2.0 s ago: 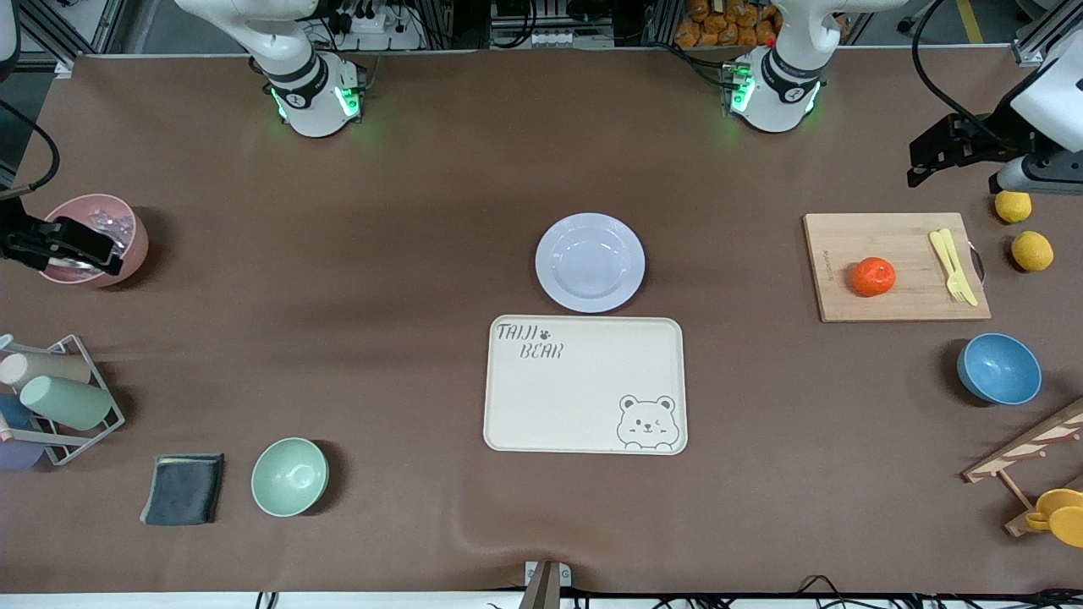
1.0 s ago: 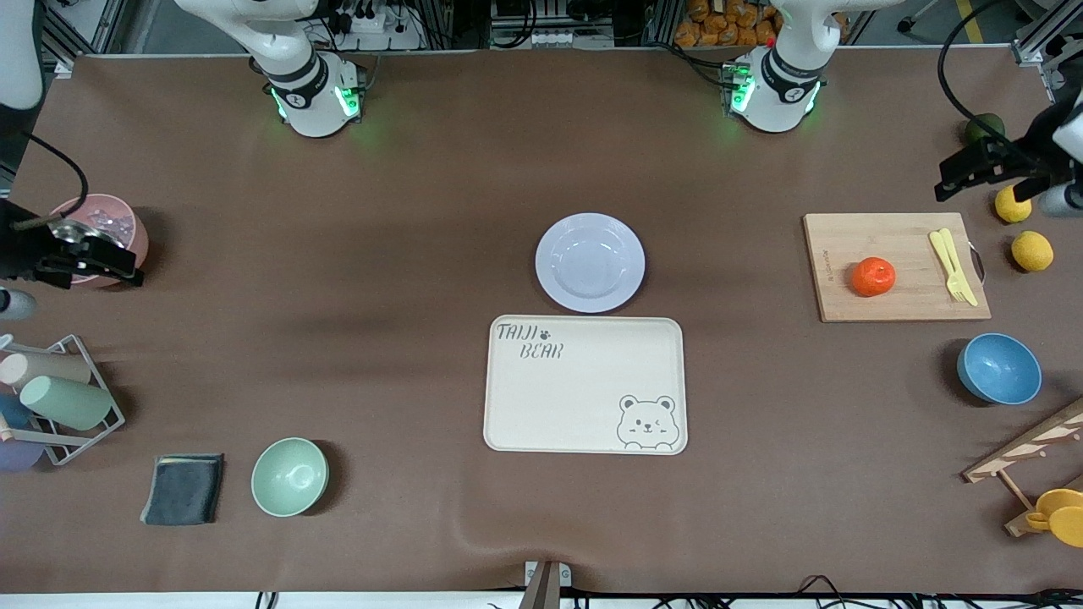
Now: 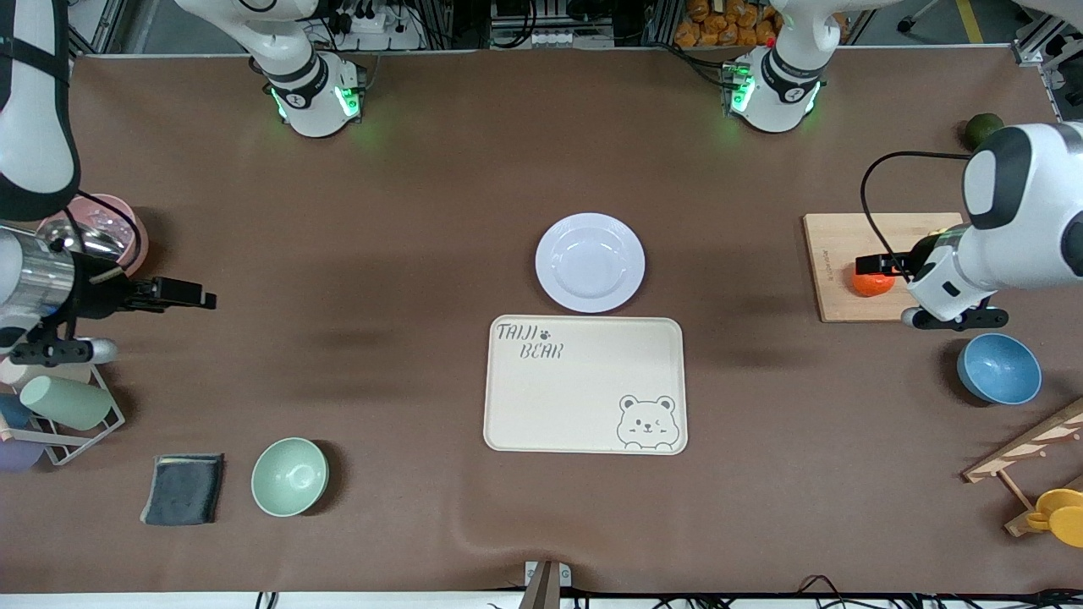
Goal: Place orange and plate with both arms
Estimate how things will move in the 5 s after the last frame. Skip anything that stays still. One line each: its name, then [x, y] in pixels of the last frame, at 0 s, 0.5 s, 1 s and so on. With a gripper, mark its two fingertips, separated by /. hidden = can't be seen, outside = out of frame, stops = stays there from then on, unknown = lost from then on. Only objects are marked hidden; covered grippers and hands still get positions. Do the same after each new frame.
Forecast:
robot's left gripper: [862, 269]/[915, 267] [857, 269]/[908, 268] [859, 268]/[909, 268] [855, 275]/[904, 280] [860, 277]/[908, 283] [859, 276]/[906, 283] [860, 278]/[896, 283] [842, 289]/[878, 295] [759, 272]/[798, 273] [636, 256]/[673, 251] [568, 246]/[601, 241]
robot's right gripper: [165, 305]/[212, 302] [204, 302]/[240, 301] [237, 297]/[260, 300] [252, 287]/[273, 290] [285, 293]/[301, 297] [327, 299]/[345, 304] [337, 300]/[357, 305] [348, 305]/[366, 307] [365, 305]/[380, 306] [391, 305]/[408, 306] [405, 302]/[423, 301]

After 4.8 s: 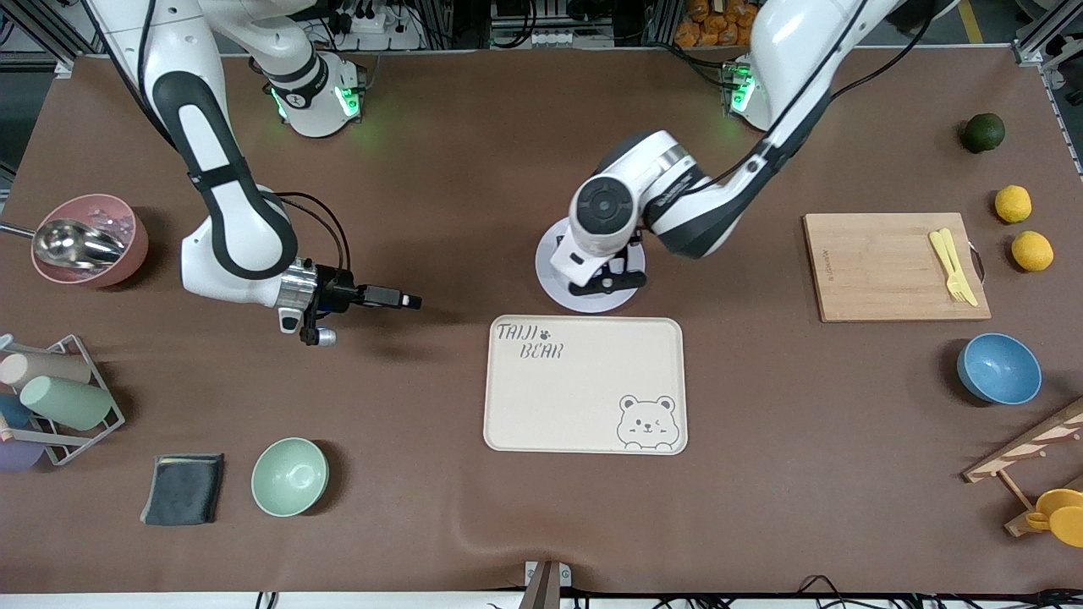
orange: hidden hidden [585, 259] hidden [585, 257] [585, 257] [585, 257] [585, 257] [585, 257] [588, 262] [597, 280]
robot's left gripper: [580, 249]/[615, 244] [562, 245]/[593, 239] [566, 256]/[597, 250] [565, 265]/[605, 256] [596, 287]/[643, 270] [685, 317]/[736, 300] [770, 327]/[825, 313] [824, 330]/[881, 319] [835, 325]/[894, 316] [859, 294]/[922, 288] [902, 239]/[972, 237]
robot's right gripper: [403, 302]/[421, 303] [420, 302]/[438, 301] [445, 301]/[463, 300] [459, 297]/[477, 295] [481, 285]/[500, 283] [503, 273]/[521, 272] [517, 268]/[533, 266] [532, 263]/[546, 262] [542, 265]/[552, 264] [551, 261]/[555, 261] [557, 262]/[558, 262]

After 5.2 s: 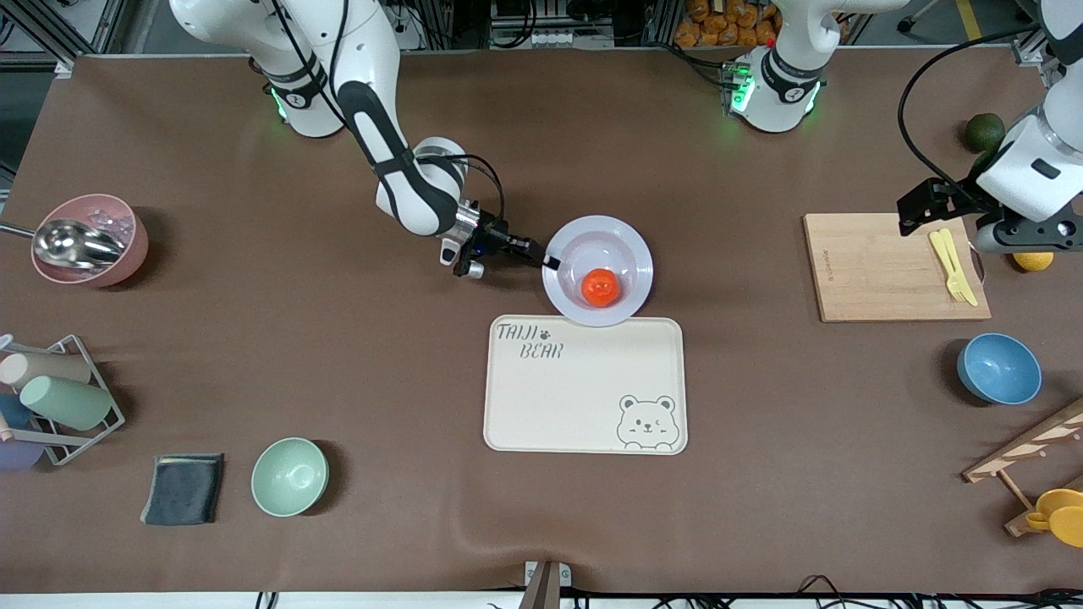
orange: [601, 288] [607, 296] [587, 357] [577, 399] [583, 399] stops
white plate: [597, 271] [604, 276] [587, 338] [578, 383] stops
robot's left gripper: [905, 231]/[976, 229] [899, 209]/[972, 212] [895, 190]/[970, 197] [902, 175]/[978, 179] [907, 172]/[982, 168] [906, 173]/[980, 168] [904, 183]/[977, 177] stops
robot's right gripper: [558, 264]/[559, 264] [563, 266]/[564, 266] [543, 325]/[543, 326] [539, 365]/[540, 366] [542, 365]/[543, 366] [537, 366]/[544, 370] [525, 373]/[533, 378] [515, 379]/[525, 386] [487, 394]/[498, 402] [400, 397]/[414, 409] [286, 379]/[306, 388]

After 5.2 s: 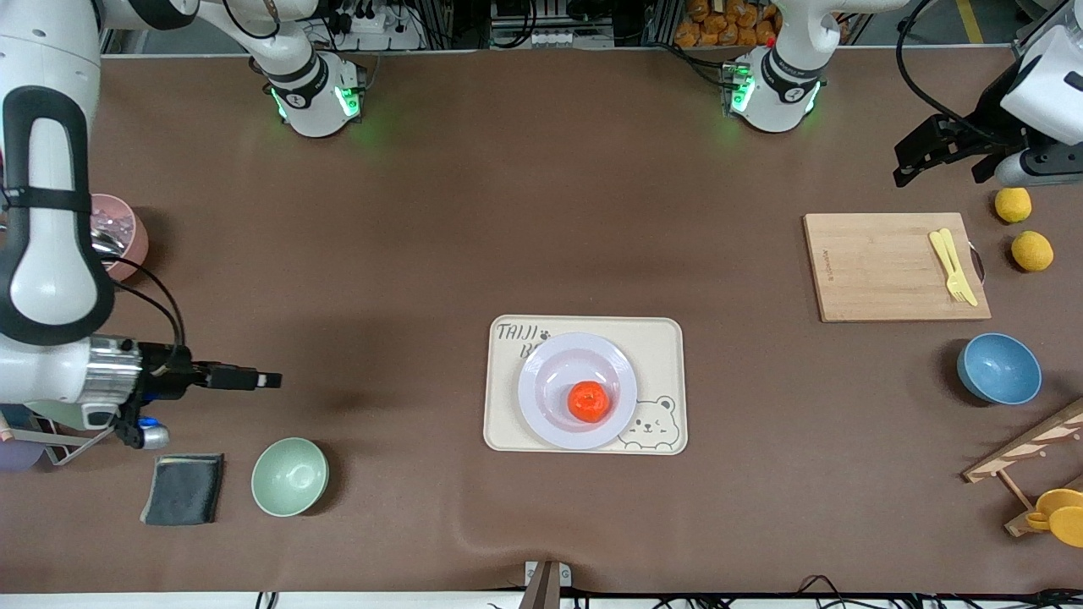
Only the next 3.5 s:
robot's right gripper: [256, 374]/[280, 380] [172, 335]/[217, 342] [104, 290]/[161, 298] [87, 244]/[146, 252] [97, 255]/[156, 264] [106, 258]/[167, 265] stops

